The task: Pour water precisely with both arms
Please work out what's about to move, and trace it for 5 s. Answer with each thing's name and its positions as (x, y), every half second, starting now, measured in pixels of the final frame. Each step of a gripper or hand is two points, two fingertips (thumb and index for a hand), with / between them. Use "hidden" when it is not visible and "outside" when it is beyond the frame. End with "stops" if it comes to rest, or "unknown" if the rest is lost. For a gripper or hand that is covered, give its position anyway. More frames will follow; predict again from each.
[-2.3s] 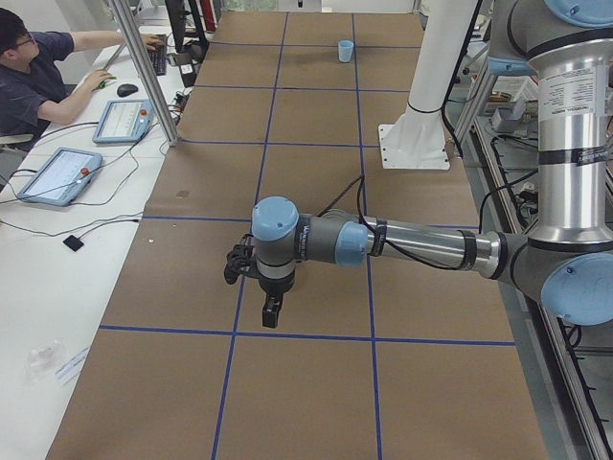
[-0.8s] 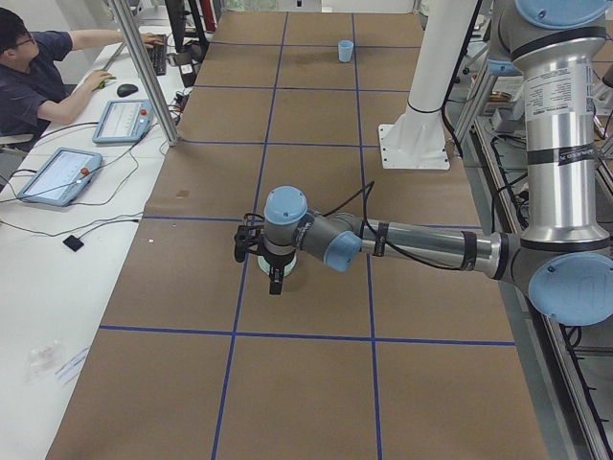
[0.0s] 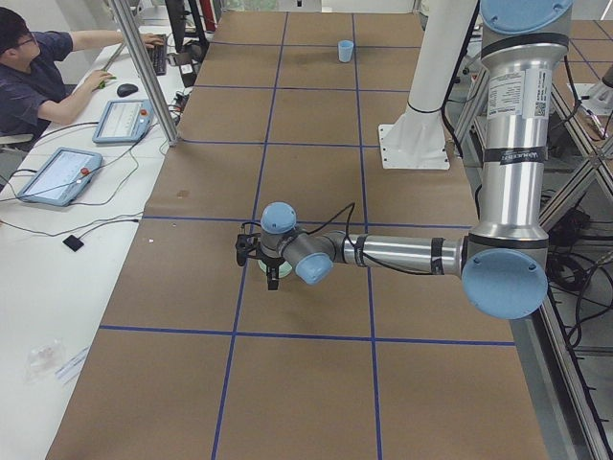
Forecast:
pale green bowl: (276, 264) (276, 264) hidden hidden hidden (270, 136) (274, 137) (279, 138) stops
hand on the left: (105, 72)/(115, 77) (105, 72)/(115, 77) (105, 72)/(115, 77) (105, 72)/(115, 77) (82, 55)/(90, 54) (56, 37)/(62, 29) (48, 35)/(59, 31) (43, 34)/(58, 36) (37, 34)/(58, 40) stops
hand on the right: (152, 47)/(163, 42) (147, 38)/(157, 33) (133, 35)/(142, 29) (118, 32)/(125, 26) outside outside outside outside outside outside outside
robot's left gripper: (271, 285)/(271, 259) (273, 285)/(274, 260) (277, 281)/(278, 267) (278, 265)/(278, 265) (260, 205)/(260, 205) (277, 150)/(277, 150) (287, 140)/(287, 139) (289, 143)/(289, 143) (290, 146)/(285, 135) (285, 135)/(277, 119) (288, 138)/(279, 122)
robot's right gripper: (301, 6)/outside (301, 6)/outside (301, 6)/outside (300, 6)/outside (300, 6)/outside (300, 6)/outside (300, 5)/outside (299, 5)/outside (299, 3)/outside outside outside

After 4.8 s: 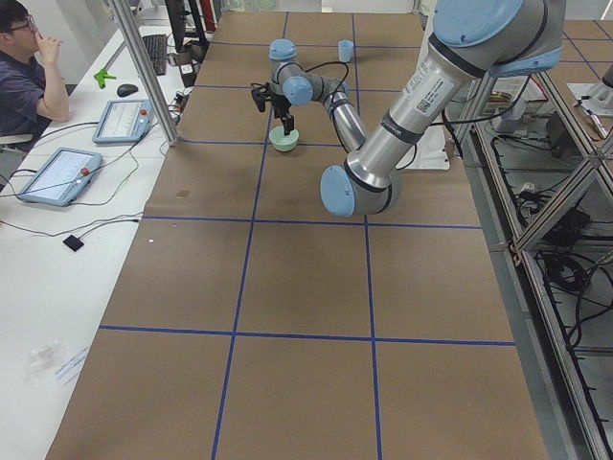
robot's right gripper: outside outside (333, 7)/outside (336, 27)/(353, 20) (336, 39)/(353, 34) (335, 49)/(351, 45) (335, 52)/(351, 49) (334, 55)/(350, 52) (334, 53)/(351, 50) stops

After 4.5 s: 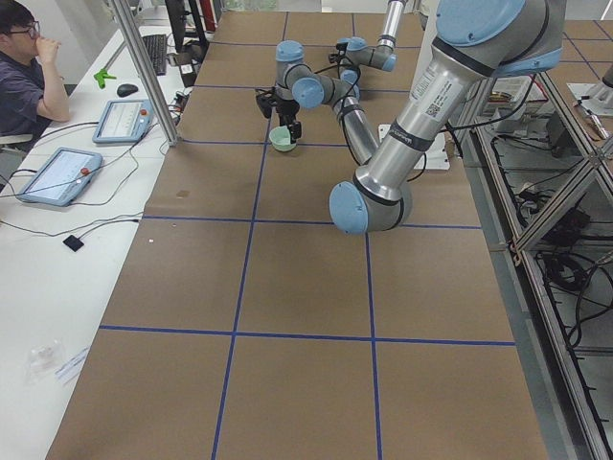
light blue cup: (346, 51) (346, 51) (346, 50) (346, 50) (344, 46) (338, 38) (333, 30) (322, 20) (294, 3) (272, 4) (253, 7)
robot's left gripper: (293, 143)/(283, 127) (293, 143)/(283, 127) (293, 143)/(283, 127) (293, 142)/(283, 126) (293, 142)/(283, 126) (293, 142)/(284, 126) (293, 142)/(284, 126) (293, 141)/(284, 125) (292, 140)/(283, 123) (284, 147)/(276, 129) (278, 155)/(271, 138)
robot's right gripper: (336, 51)/(352, 49) (338, 51)/(354, 49) (340, 49)/(356, 48) (340, 46)/(356, 45) (340, 45)/(356, 43) (342, 45)/(354, 43) (337, 36)/(348, 34) (316, 18)/(328, 14) outside (266, 0)/outside (242, 7)/outside

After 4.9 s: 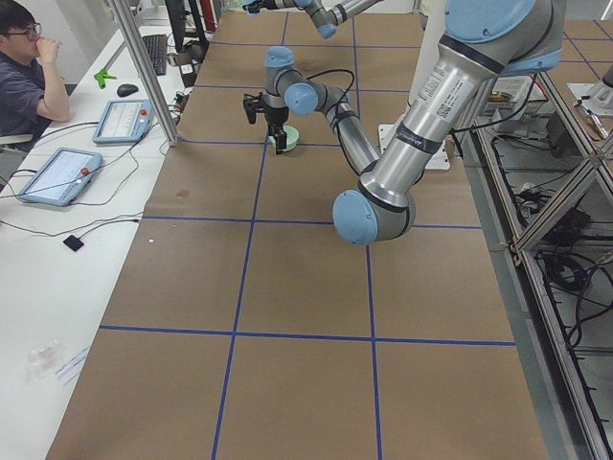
light blue cup: (252, 5) (258, 26) (265, 47) (271, 68) (284, 87) (288, 97) (290, 104) (295, 108) (298, 111) (299, 115) (298, 117)
robot's left gripper: (279, 154)/(272, 137) (269, 161)/(263, 144) (261, 164)/(255, 146) (256, 171)/(250, 153) (250, 192)/(248, 174) (247, 201)/(246, 182) (249, 204)/(247, 186) (249, 206)/(247, 188) (250, 210)/(248, 192) stops
robot's right gripper: (244, 7)/outside (238, 22)/(239, 14) (251, 48)/(245, 42) (271, 78)/(261, 74) (290, 98)/(279, 94) (296, 109)/(285, 104) (296, 114)/(285, 109) (300, 119)/(289, 113) (307, 121)/(296, 114) stops

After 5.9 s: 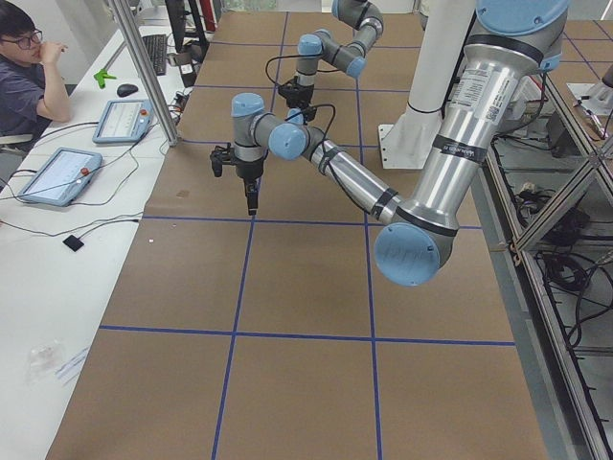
light blue cup: (295, 118) (288, 106) (281, 94) (282, 68) (285, 50) (291, 48) (293, 48) stops
robot's left gripper: (252, 214)/(250, 195) (253, 211)/(250, 193) (253, 209)/(251, 190) (254, 203)/(251, 184) (256, 196)/(254, 177) stops
robot's right gripper: (305, 126)/(294, 118) (298, 125)/(288, 118) (285, 102)/(277, 97) (275, 67)/(274, 60) (281, 52)/(284, 43) (287, 51)/(290, 43) (289, 51)/(293, 42) (290, 51)/(294, 42) (290, 51)/(294, 42) (289, 49)/(295, 40) (290, 48)/(296, 37)

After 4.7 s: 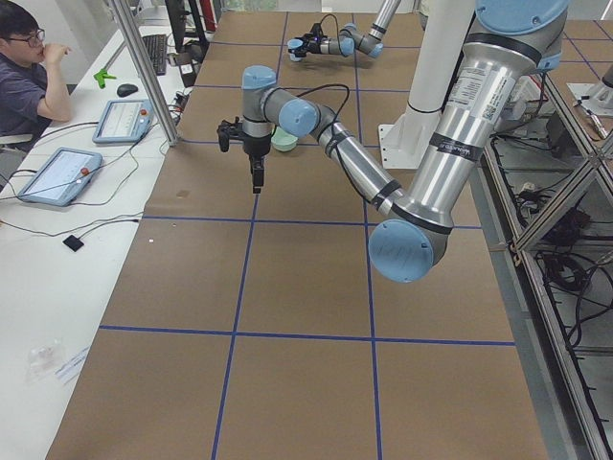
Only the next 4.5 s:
hand on the left: (43, 47)/(68, 49) (43, 47)/(68, 49) (43, 47)/(68, 49) (43, 47)/(68, 49) (43, 47)/(69, 49) (44, 47)/(70, 50) (50, 52)/(72, 53) (57, 58)/(74, 57) (62, 68)/(74, 68) (62, 88)/(71, 90)
robot's left gripper: (257, 193)/(254, 174) (257, 193)/(254, 174) (257, 193)/(255, 174) (257, 191)/(255, 172) (269, 169)/(266, 151) (279, 144)/(274, 126) (273, 142)/(269, 124) (280, 148)/(276, 131) (286, 152)/(283, 137) (289, 153)/(287, 142)
robot's right gripper: (290, 49)/(296, 38) (291, 46)/(297, 35) (293, 39)/(299, 29) (292, 36)/(298, 26) (286, 29)/(290, 17) (285, 18)/(285, 6) (290, 19)/(289, 9) (293, 20)/(292, 11) stops

